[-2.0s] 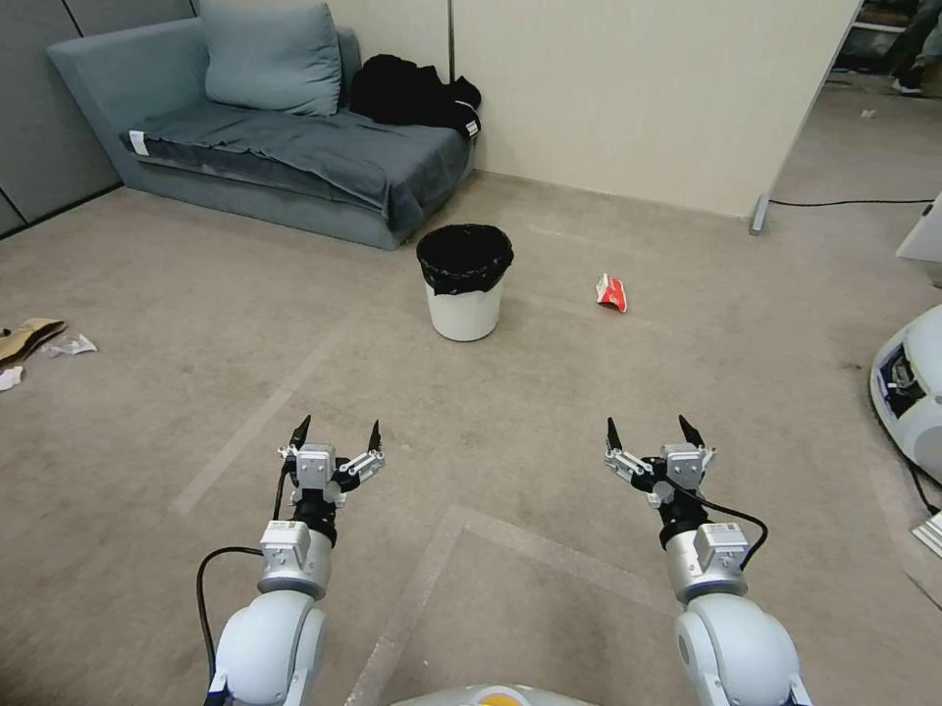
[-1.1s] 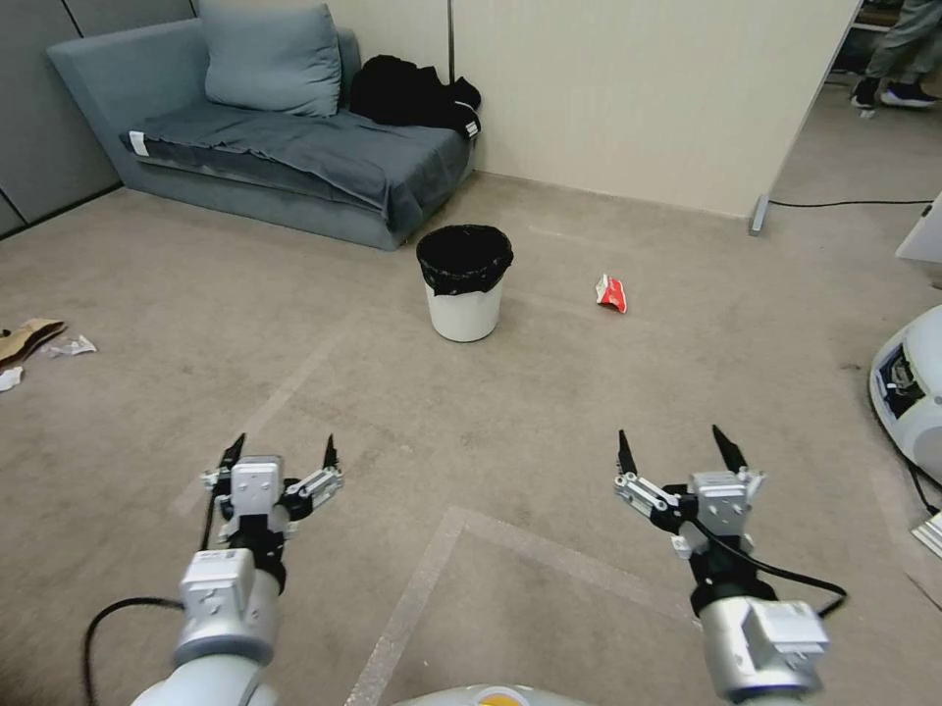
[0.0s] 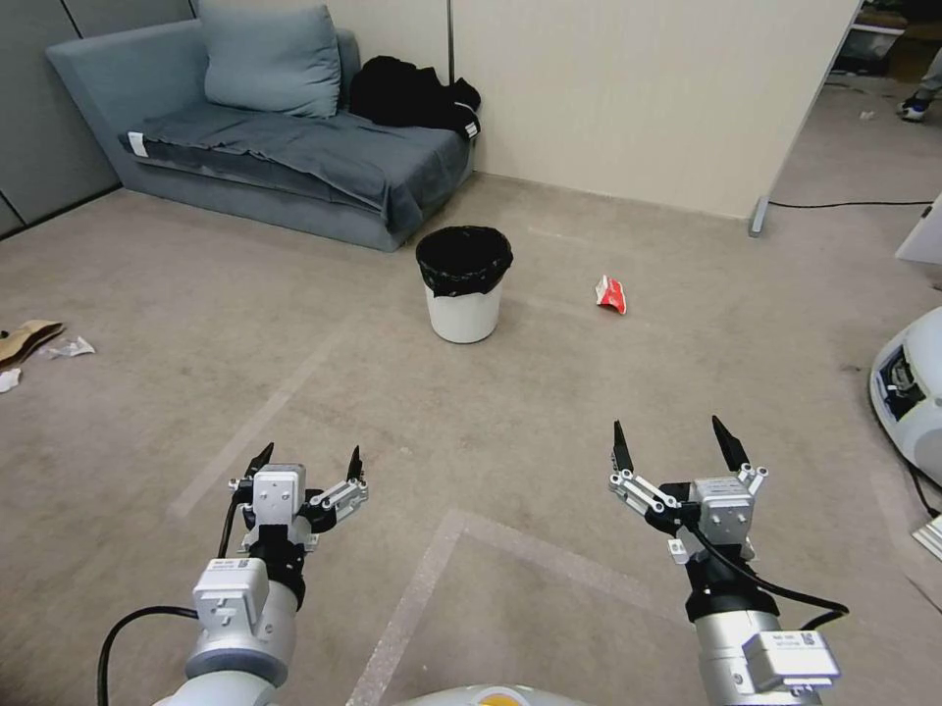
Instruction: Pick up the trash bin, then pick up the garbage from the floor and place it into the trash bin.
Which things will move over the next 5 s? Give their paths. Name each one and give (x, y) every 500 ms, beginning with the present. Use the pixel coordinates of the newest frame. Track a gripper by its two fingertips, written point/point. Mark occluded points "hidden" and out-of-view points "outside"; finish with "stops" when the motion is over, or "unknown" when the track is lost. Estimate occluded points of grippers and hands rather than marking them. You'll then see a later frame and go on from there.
white trash bin with black liner: (464, 284) (459, 310) (456, 355) (453, 399) (453, 421) stops
red and white paper bag: (611, 294) (616, 319) (630, 360) (643, 398) (652, 417) stops
small clear plastic wrapper: (66, 347) (34, 382) (3, 424) hidden hidden hidden hidden hidden hidden hidden hidden
robot's left gripper: (273, 447)/(357, 447) (275, 445)/(359, 446) (273, 444)/(358, 446) (272, 444)/(357, 445) (281, 440)/(365, 443) (334, 382)/(402, 379) (364, 357)/(420, 350) (372, 370)/(425, 361) (366, 379)/(419, 371) (362, 384)/(414, 375) (381, 393)/(430, 386)
robot's right gripper: (712, 421)/(618, 426) (711, 421)/(618, 427) (709, 423)/(616, 428) (707, 422)/(614, 428) (699, 425)/(607, 433) (694, 429)/(603, 441) (689, 433)/(601, 446) (678, 437)/(593, 450) stops

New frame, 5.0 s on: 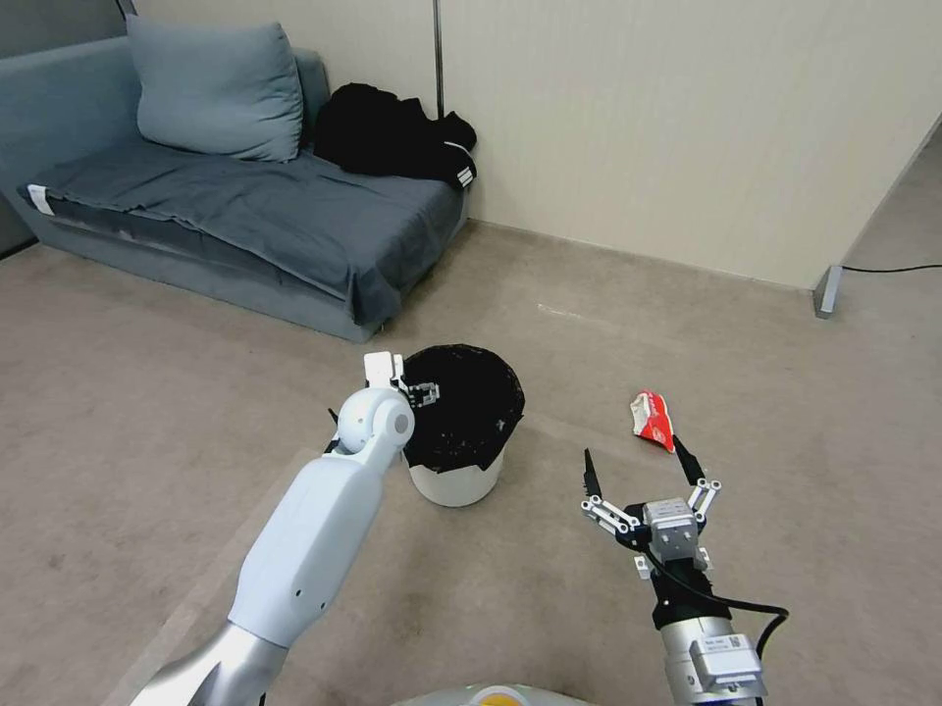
white trash bin with black liner: (453, 425) (445, 426) (438, 427) (430, 430) (438, 439) (466, 489) (450, 507) (439, 499) (434, 493) stops
red and white paper bag: (653, 421) (653, 421) (653, 421) (653, 421) (653, 421) (653, 421) (653, 421) (655, 425) (661, 444) (673, 478) (673, 478)
robot's left gripper: (381, 393)/(430, 386) (387, 402)/(412, 398) (385, 410)/(388, 410) (359, 419)/(359, 419) (361, 411)/(362, 411) (378, 460)/(379, 460) (357, 476)/(357, 476) (348, 471)/(349, 471) stops
robot's right gripper: (672, 439)/(588, 453) (668, 440)/(585, 454) (669, 439)/(585, 453) (679, 428)/(592, 437) (677, 423)/(590, 432) (681, 420)/(593, 426) (686, 419)/(597, 425) (692, 421)/(602, 426) (691, 421)/(602, 426) (692, 421)/(603, 426) (709, 415)/(620, 418)

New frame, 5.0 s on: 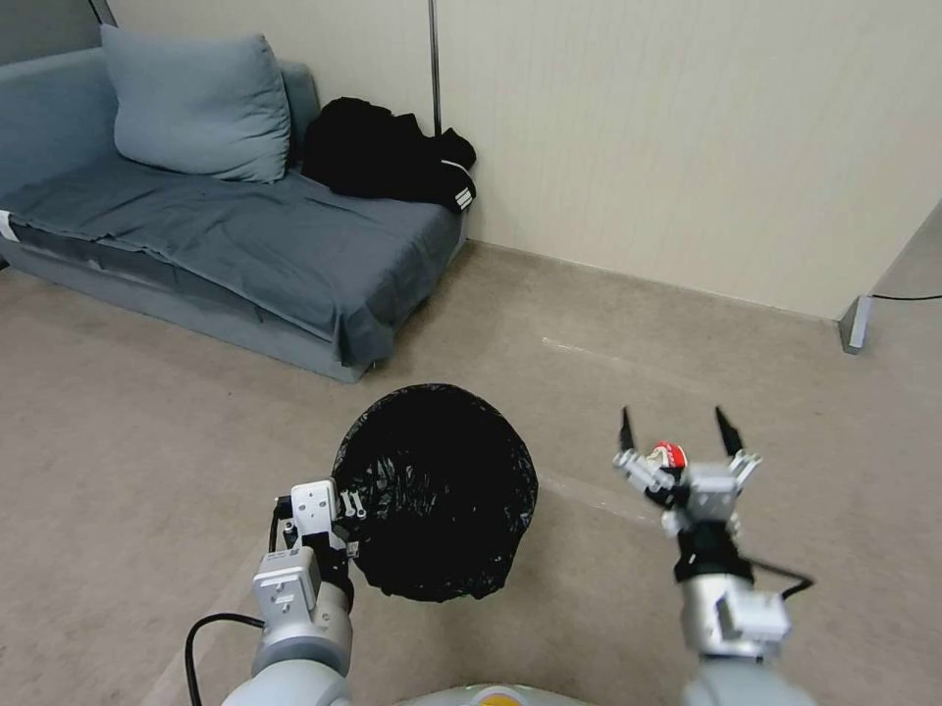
white trash bin with black liner: (434, 493) (432, 497) (429, 501) (432, 504) (427, 508) (426, 509) (428, 510) (433, 513) (441, 520) stops
red and white paper bag: (673, 478) (673, 478) (673, 478) (671, 477) (668, 475) (665, 473) (663, 471) (649, 440) (612, 363) (542, 381) (448, 462)
robot's left gripper: (343, 467)/(344, 467) (338, 468)/(338, 468) (334, 474)/(335, 474) (339, 475)/(340, 475) (332, 479)/(333, 479) (329, 481)/(330, 481) (332, 480)/(333, 480) (336, 479)/(337, 479) (350, 488)/(350, 488) stops
robot's right gripper: (709, 415)/(620, 418) (745, 393)/(671, 388) (710, 437)/(654, 430) (700, 445)/(648, 441) (693, 465)/(644, 460) (679, 475)/(644, 471) (664, 473)/(655, 473) (665, 466)/(665, 466) (644, 376)/(644, 376) (481, 402)/(481, 402) (425, 479)/(425, 479)

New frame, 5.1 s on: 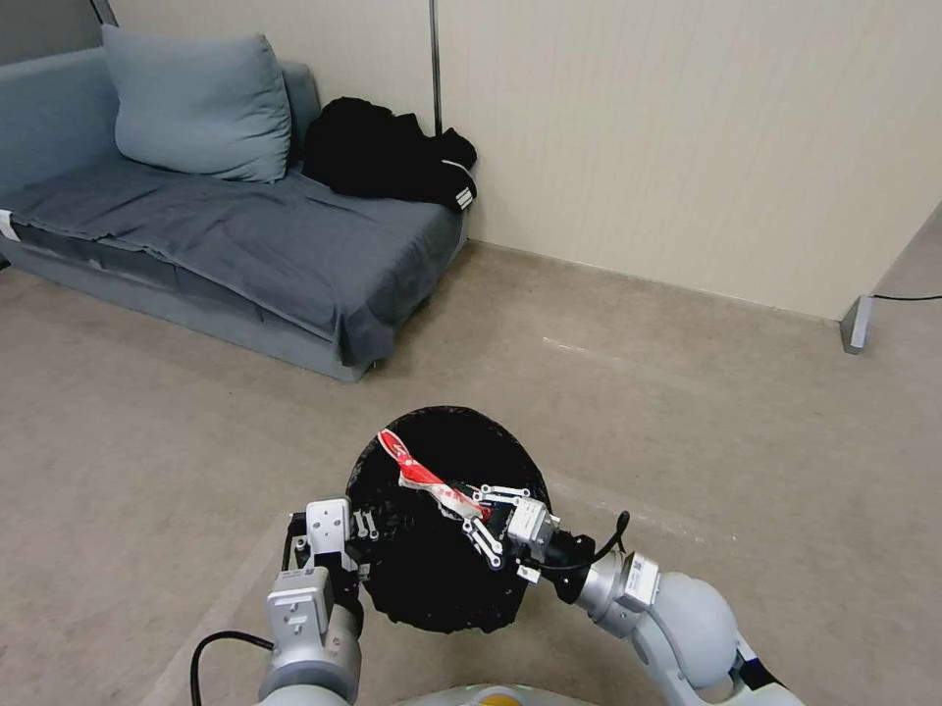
white trash bin with black liner: (449, 519) (450, 514) (453, 513) (451, 512) (447, 508) (444, 506) (442, 505) stops
red and white paper bag: (430, 478) (417, 493) (446, 517) (447, 517) (444, 514) (441, 512) (439, 510) (439, 510) stops
small clear plastic wrapper: hidden hidden hidden hidden hidden hidden hidden (26, 472) (148, 388) (267, 338) (370, 312)
robot's right gripper: (428, 483)/(427, 483) (441, 476)/(423, 506) (454, 468)/(416, 544) (471, 447)/(430, 537) (581, 342)/(503, 408) (671, 396)/(585, 413) (681, 397)/(595, 406) (678, 390)/(591, 402) (668, 388)/(582, 401) (653, 388)/(567, 406) (649, 389)/(563, 410)

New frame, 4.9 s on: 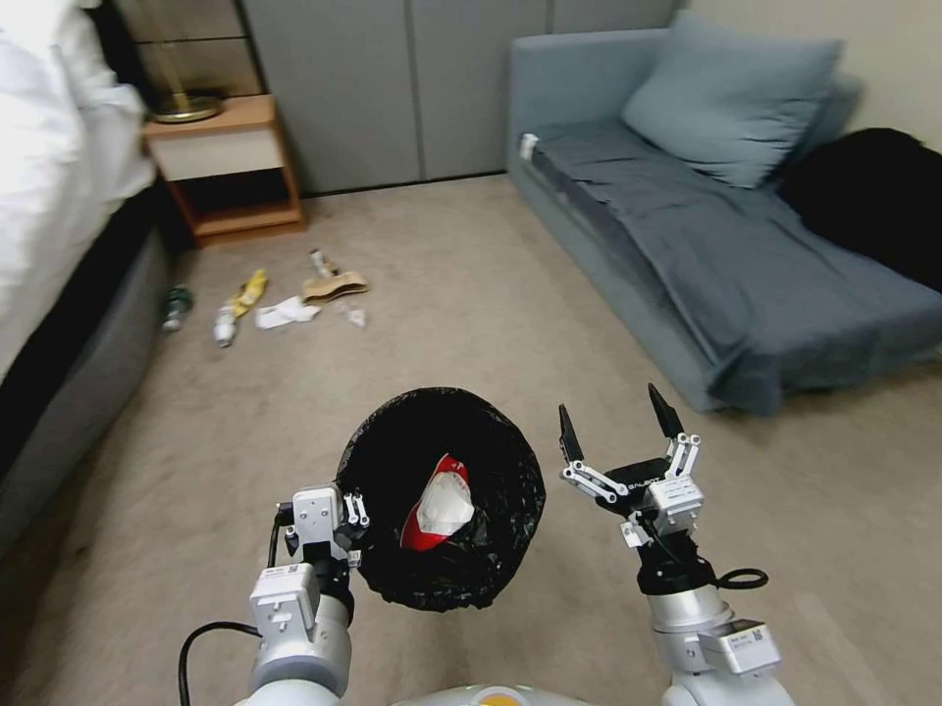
white trash bin with black liner: (440, 499) (442, 497) (445, 496) (440, 493) (437, 493) (437, 492) (438, 490) (437, 490) (428, 486) (419, 485) (412, 486)
red and white paper bag: (437, 503) (439, 502) (442, 500) (439, 497) (436, 497) (436, 496) (436, 495) (435, 495) (426, 491) (418, 489) (409, 490)
small clear plastic wrapper: (352, 313) (442, 307) (531, 302) (531, 302) (531, 307) (535, 346) (545, 411) (558, 479) (558, 494) (558, 503) (558, 503)
robot's left gripper: (348, 468)/(349, 468) (349, 467)/(349, 467) (352, 465)/(353, 465) (350, 463)/(350, 463) (346, 463)/(347, 463) (345, 462)/(346, 462) (346, 461)/(347, 461) (346, 462)/(347, 462) (344, 461)/(345, 461) (318, 450)/(319, 450) (316, 456)/(316, 456)
robot's right gripper: (649, 389)/(564, 410) (646, 391)/(561, 413) (635, 396)/(550, 422) (636, 395)/(552, 421) (637, 400)/(553, 425) (642, 397)/(557, 423) (642, 399)/(558, 424) (642, 399)/(558, 423) (649, 393)/(563, 418) (621, 419)/(553, 435) (581, 472)/(532, 493)

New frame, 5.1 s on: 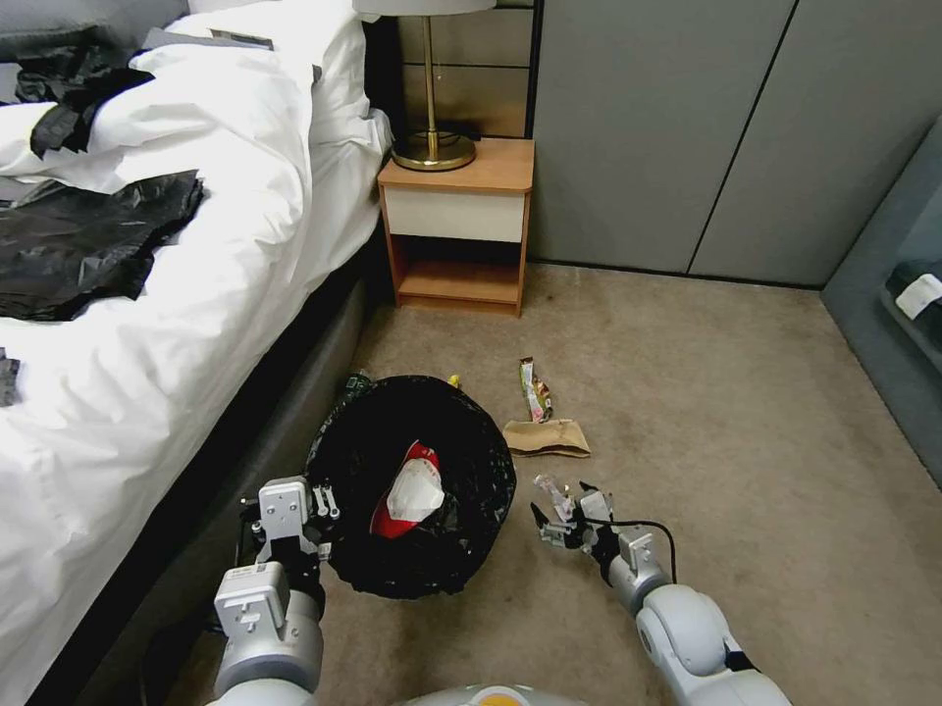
white trash bin with black liner: (411, 487) (416, 493) (416, 495) (414, 499) (412, 502) (414, 500) (418, 500) (420, 502) stops
small clear plastic wrapper: (558, 503) (558, 503) (558, 503) (557, 502) (557, 498) (563, 491) (557, 445) (486, 413) (411, 455) (415, 469) (421, 495)
robot's left gripper: (316, 459)/(317, 459) (320, 463)/(321, 463) (321, 465)/(321, 465) (318, 469)/(319, 469) (317, 470)/(318, 470) (319, 469)/(320, 469) (322, 466)/(323, 465) (327, 468)/(328, 468) (331, 470)/(332, 469) stops
robot's right gripper: (580, 486)/(533, 507) (587, 498)/(544, 517) (586, 497)/(543, 514) (584, 500)/(546, 515) (569, 499)/(553, 505) (562, 501)/(562, 501) (563, 451)/(562, 451) (474, 403)/(474, 403) (402, 469)/(401, 469) (418, 456)/(395, 478) (438, 449)/(386, 502)

